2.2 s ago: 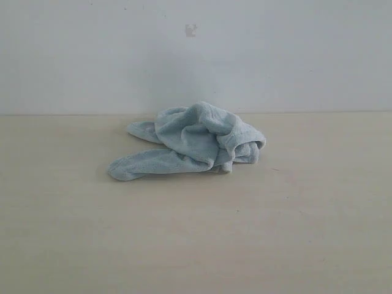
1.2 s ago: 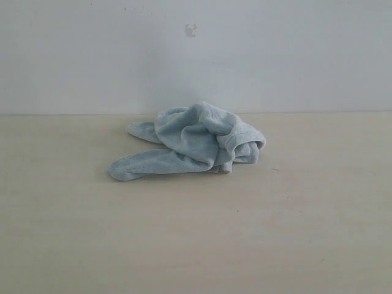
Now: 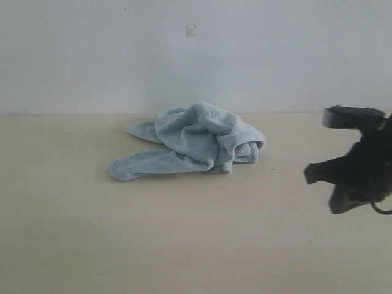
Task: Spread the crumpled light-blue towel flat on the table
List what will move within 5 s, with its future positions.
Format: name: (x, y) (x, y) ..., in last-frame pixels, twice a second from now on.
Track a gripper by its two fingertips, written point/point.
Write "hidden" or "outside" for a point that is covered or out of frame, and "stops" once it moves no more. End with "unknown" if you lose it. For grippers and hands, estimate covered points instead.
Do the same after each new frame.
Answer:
light-blue towel: (193, 144) (193, 144) (193, 144) (193, 144) (193, 144) (193, 144) (193, 144) (200, 146) (219, 172) (234, 197) (235, 197)
robot's right gripper: (339, 209)/(339, 209) (274, 185)/(274, 185) (272, 169)/(272, 169) (265, 167)/(277, 166) (259, 164)/(273, 163) (234, 151)/(254, 149) (219, 156)/(239, 152) (224, 104)/(224, 104) (301, 141)/(301, 141) (324, 197)/(324, 197) (284, 163)/(317, 161)

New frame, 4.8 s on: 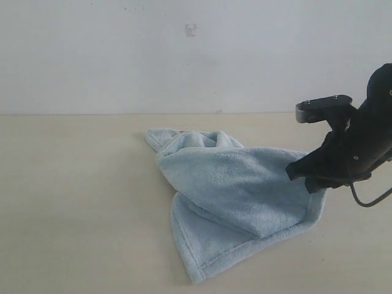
light-blue towel: (234, 197) (236, 196) (236, 196) (236, 196) (236, 196) (236, 198) (236, 198) (236, 198) (238, 192) (241, 183) (270, 163)
robot's right gripper: (305, 189)/(330, 185) (229, 129)/(258, 128) (190, 255)/(215, 230) (195, 263)/(221, 241) (198, 279)/(223, 257) (220, 268)/(220, 268) (204, 279)/(208, 275) (193, 279)/(213, 255) (198, 284)/(213, 256) (203, 243)/(204, 242) (342, 79)/(344, 77)

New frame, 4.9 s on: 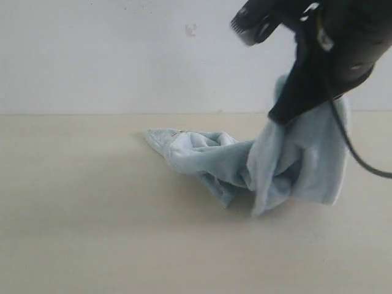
light-blue towel: (269, 158) (274, 183) (274, 189) (271, 189) (271, 189) (271, 189) (271, 189) (271, 189) (284, 164) (281, 166) (277, 172)
robot's left gripper: outside outside outside outside (14, 153)/(17, 154) (102, 205)/(104, 206) (59, 171)/(61, 172) (30, 231)/(32, 232) (159, 187)/(160, 188) (169, 180)/(170, 180) (162, 183)/(174, 186)
robot's right gripper: (314, 88)/(315, 86) outside outside outside (349, 175)/(381, 171) (351, 231)/(380, 237) (328, 225)/(354, 230) (330, 224)/(342, 227) (346, 116)/(347, 116) outside outside

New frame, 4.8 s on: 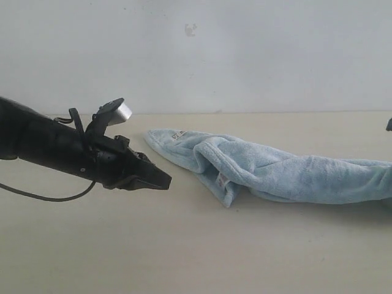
light-blue towel: (277, 171) (277, 172) (277, 173) (277, 173) (277, 173) (279, 175) (289, 182) (293, 185) (293, 185) (281, 186) (262, 187)
robot's left gripper: (166, 182)/(171, 183) (171, 171)/(186, 172) (165, 155)/(179, 154) (145, 156)/(161, 162) (142, 156)/(158, 162) (140, 154)/(157, 160) (153, 194)/(160, 210) (184, 171)/(197, 172) (188, 181)/(200, 182) (203, 185)/(205, 185) (195, 114)/(196, 113)
robot's right gripper: outside outside (303, 142)/(324, 141) (208, 171)/(228, 153) (193, 161)/(214, 145) (254, 160)/(255, 159) (363, 164)/(366, 161) (338, 181)/(376, 167) (327, 178)/(366, 169) (302, 167)/(340, 159) (374, 168)/outside

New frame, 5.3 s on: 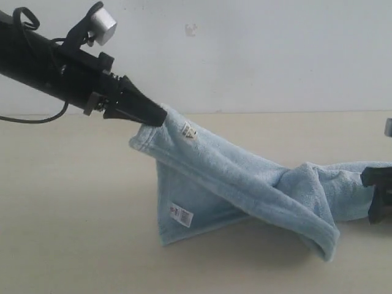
light-blue towel: (251, 188) (253, 192) (254, 195) (249, 194) (241, 202) (233, 209) (227, 206) (209, 188) (200, 190) (199, 200) (197, 206)
robot's left gripper: (165, 121)/(166, 121) (161, 150)/(162, 150) (162, 142)/(163, 142) (155, 123)/(156, 123) (87, 132)/(89, 132) (87, 139)/(89, 140) (94, 141)/(95, 141) (65, 105)/(67, 106) (36, 149)/(39, 150) (54, 168)/(56, 168) outside
robot's right gripper: (373, 217)/outside (389, 221)/outside outside outside outside (382, 202)/(383, 203) (357, 187)/(358, 187) (320, 141)/(321, 142) (354, 171)/(355, 171) (319, 184)/(320, 185) (288, 112)/(289, 113)

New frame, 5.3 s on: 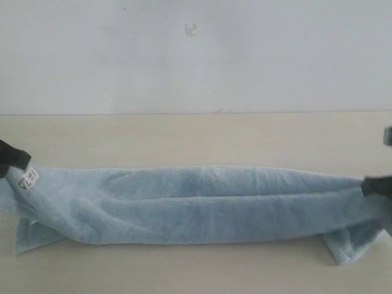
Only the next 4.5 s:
light-blue towel: (195, 208) (175, 199) (178, 182) (200, 130) (204, 184) (203, 231) (199, 219) (196, 207) stops
robot's left gripper: outside/(0, 173) (24, 187)/(27, 187) (0, 84)/(3, 84) outside (11, 202)/(13, 202) (18, 158)/(21, 158) (36, 78)/(38, 78) (27, 251)/(29, 251) (16, 230)/(19, 231) (14, 246)/(48, 250)
robot's right gripper: outside (335, 271)/(336, 271) (315, 130)/(316, 130) outside (363, 190)/(364, 190) (375, 180)/(376, 180) (360, 96)/(361, 96) outside outside outside

